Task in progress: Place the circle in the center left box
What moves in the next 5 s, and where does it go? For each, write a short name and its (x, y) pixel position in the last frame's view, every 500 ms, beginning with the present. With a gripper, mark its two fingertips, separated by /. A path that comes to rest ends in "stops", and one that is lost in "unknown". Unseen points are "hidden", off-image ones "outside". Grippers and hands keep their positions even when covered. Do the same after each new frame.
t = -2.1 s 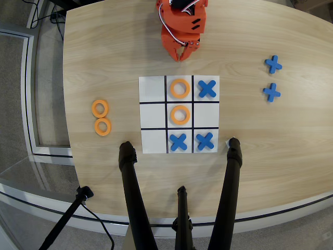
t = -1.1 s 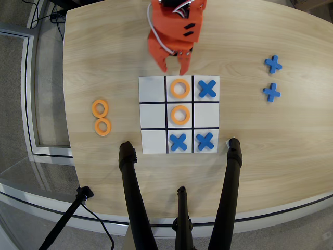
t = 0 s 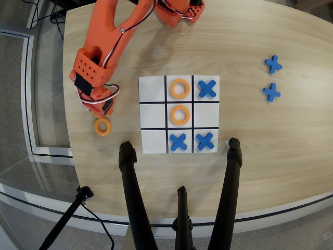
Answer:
orange ring: (100, 108) hidden hidden hidden hidden hidden (212, 113) (210, 113) (208, 114) (205, 114) (205, 114)
gripper: (102, 104)/(108, 109) (104, 105)/(110, 109) (105, 106)/(111, 110) (106, 104)/(107, 105) (114, 101)/(115, 103) (176, 101)/(177, 101) (221, 107)/(223, 107) (216, 114)/(218, 114) (212, 113)/(214, 114) (212, 113)/(216, 114) (214, 115)/(222, 116)

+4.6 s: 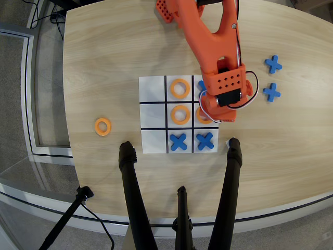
gripper: (212, 113)/(217, 114) (212, 111)/(221, 112) (196, 73)/(204, 72) (185, 70)/(193, 70) (177, 59)/(177, 59) (132, 26)/(132, 26) (132, 8)/(132, 8) stops

